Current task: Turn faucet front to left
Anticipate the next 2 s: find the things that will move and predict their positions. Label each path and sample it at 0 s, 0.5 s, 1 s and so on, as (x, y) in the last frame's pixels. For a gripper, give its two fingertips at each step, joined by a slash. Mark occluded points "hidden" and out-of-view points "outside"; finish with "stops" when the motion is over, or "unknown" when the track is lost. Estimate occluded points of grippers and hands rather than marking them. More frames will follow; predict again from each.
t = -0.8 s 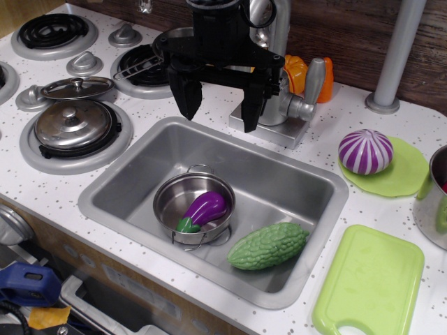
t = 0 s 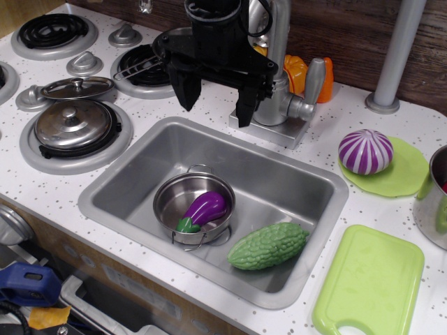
grey faucet spout: (263, 45) (259, 41) (256, 39) (252, 35) (249, 31)
black robot gripper: (188, 110)/(243, 127) (188, 85)/(240, 102) (196, 74)/(235, 87) (194, 61)/(220, 72) (189, 40)/(210, 50)

